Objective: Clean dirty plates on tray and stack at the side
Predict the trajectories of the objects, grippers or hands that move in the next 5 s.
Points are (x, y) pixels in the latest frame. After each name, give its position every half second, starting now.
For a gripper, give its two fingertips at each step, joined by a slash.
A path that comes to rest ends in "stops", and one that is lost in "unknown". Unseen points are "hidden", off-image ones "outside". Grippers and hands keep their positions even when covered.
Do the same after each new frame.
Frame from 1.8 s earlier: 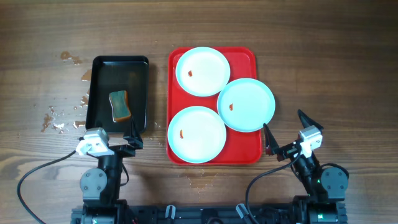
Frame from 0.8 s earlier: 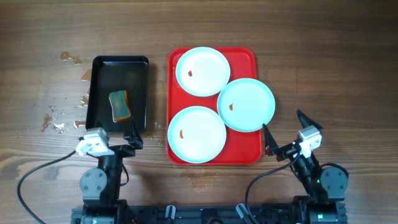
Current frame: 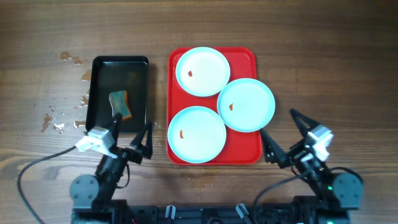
green and orange sponge: (120, 106) hidden (121, 107) (122, 106) (124, 107) (128, 110) (128, 112) (127, 113) (128, 115) (130, 114) (130, 112)
left gripper: (119, 114)/(151, 122) (137, 84)/(155, 91) (114, 105)/(131, 105) (115, 100)/(133, 100) (117, 103)/(134, 102) (120, 109)/(137, 108) (121, 107)/(138, 107) (121, 108)/(138, 108) (121, 111)/(138, 111) (122, 109)/(138, 108) (122, 107)/(137, 106)
right gripper: (261, 129)/(291, 110) (267, 106)/(261, 90) (243, 126)/(241, 114) (243, 124)/(241, 113) (243, 124)/(241, 112) (243, 124)/(241, 112) (243, 123)/(241, 111) (242, 127)/(240, 116) (241, 129)/(240, 119) (241, 128)/(240, 118) (235, 130)/(235, 120)

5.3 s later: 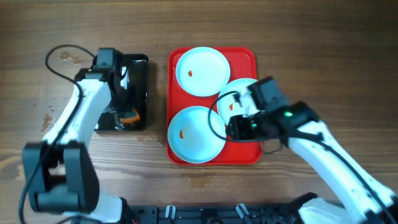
green and orange sponge: (128, 112) (168, 116) (197, 127) (197, 127) (175, 121) (130, 108) (123, 113) (118, 116) stops
light blue plate: (197, 134) (197, 134) (204, 133) (204, 130) (203, 132) (204, 131) (202, 121) (201, 112) (203, 104) (211, 110) (259, 94)
light blue plate: (246, 105) (247, 104) (251, 100) stops
left gripper: (121, 108)/(134, 107) (169, 106)/(166, 124) (198, 119)/(197, 135) (200, 120)/(196, 134) (177, 115)/(175, 125) (124, 107)/(136, 106) (113, 111)/(128, 105) (106, 113)/(123, 104) stops
right gripper: (228, 134)/(228, 126) (221, 131)/(227, 129) (224, 131)/(231, 132) (223, 131)/(230, 132) (223, 130)/(230, 131) (224, 126)/(232, 128) (219, 123)/(228, 119) (216, 118)/(226, 111) (215, 111)/(226, 103) (228, 112)/(239, 103) (280, 105)/(285, 102)

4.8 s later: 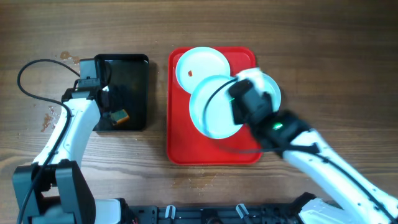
green and orange sponge: (118, 116) (118, 116) (118, 116) (118, 116) (118, 116) (119, 116) (120, 116) (130, 111) (135, 110) (129, 116) (129, 101)
light blue plate: (220, 107) (301, 85) (311, 100) (312, 104) stops
light blue plate: (252, 98) (252, 98) (252, 98) (248, 101) (226, 119) (213, 130) stops
left gripper: (106, 113)/(123, 104) (106, 113)/(123, 104) (106, 113)/(123, 104) (106, 113)/(123, 104) (106, 113)/(123, 104) (107, 115)/(124, 106) (112, 120)/(126, 110) (120, 115)/(134, 106) (127, 110)/(142, 107) (121, 114)/(136, 112) (126, 107)/(133, 91)
right gripper: (236, 110)/(243, 106) (322, 99)/(328, 98) (308, 98)/(316, 100) (267, 99)/(274, 103) (251, 107)/(256, 112) (240, 114)/(245, 119) (239, 121)/(244, 124) stops

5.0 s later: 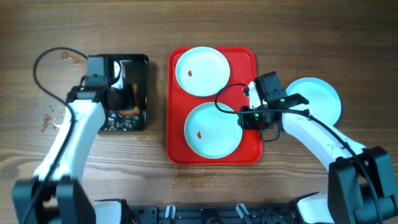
green and orange sponge: (129, 101) (189, 113) (210, 119) (191, 115) (161, 106) (124, 110) (118, 116) stops
light blue plate: (213, 130) (219, 125) (221, 122) (221, 122) (222, 123) (229, 111) (228, 95) (225, 93) (227, 97) (228, 101) (270, 102)
left gripper: (126, 107)/(133, 91) (190, 109)/(189, 116) (213, 111)/(207, 126) (191, 109)/(190, 118) (157, 105)/(168, 105) (117, 111)/(130, 105) (109, 113)/(126, 101) (110, 116)/(127, 100) stops
right gripper: (238, 120)/(244, 123) (240, 124)/(246, 127) (241, 125)/(247, 128) (242, 125)/(248, 128) (243, 126)/(249, 129) (252, 117)/(264, 110) (240, 105)/(252, 94) (235, 103)/(247, 92) (237, 104)/(248, 94) (239, 104)/(249, 95) (272, 102)/(279, 92)

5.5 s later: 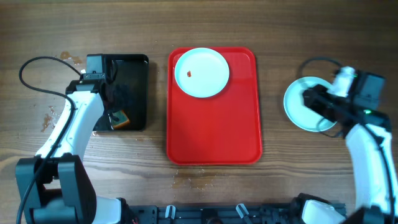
green and orange sponge: (118, 118) (118, 118) (118, 118) (118, 118) (119, 119) (120, 118) (117, 118) (113, 118) (121, 116) (132, 109) (128, 99)
light blue plate: (201, 73) (203, 77) (209, 95) (212, 105) stops
left gripper: (112, 118)/(127, 100) (112, 118)/(127, 100) (112, 118)/(127, 100) (113, 118)/(128, 100) (116, 120)/(136, 102) (111, 118)/(130, 105) (109, 116)/(129, 107) (109, 113)/(126, 103) (116, 117)/(131, 107) (119, 103)/(134, 96) (120, 101)/(130, 91)
right gripper: (305, 100)/(308, 90) (223, 75)/(229, 78) (227, 89)/(234, 91) (230, 101)/(237, 103) (231, 98)/(239, 101) (243, 95)/(247, 90) (247, 97)/(250, 90) stops

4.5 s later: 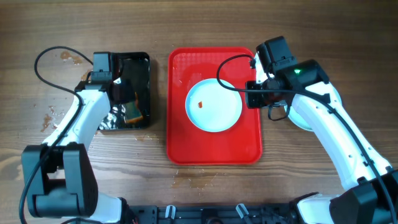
green and orange sponge: (132, 109) (128, 99) (127, 95) (143, 89) (158, 83) (192, 91) (209, 105) (198, 104) (183, 91) (142, 89) (132, 104)
left gripper: (119, 103)/(134, 96) (120, 101)/(130, 91) (123, 104)/(129, 90) (139, 91)/(143, 92) (155, 79)/(156, 94) (192, 83)/(191, 102) (211, 97)/(207, 114) (200, 96)/(195, 111) (179, 92)/(192, 90) (137, 90)/(151, 86) (126, 104)/(139, 101)
right gripper: (247, 99)/(250, 91) (246, 99)/(249, 91) (246, 99)/(249, 91) (243, 100)/(246, 92) (241, 100)/(244, 94) (236, 104)/(241, 103) (234, 104)/(240, 105) (233, 104)/(240, 106) stops

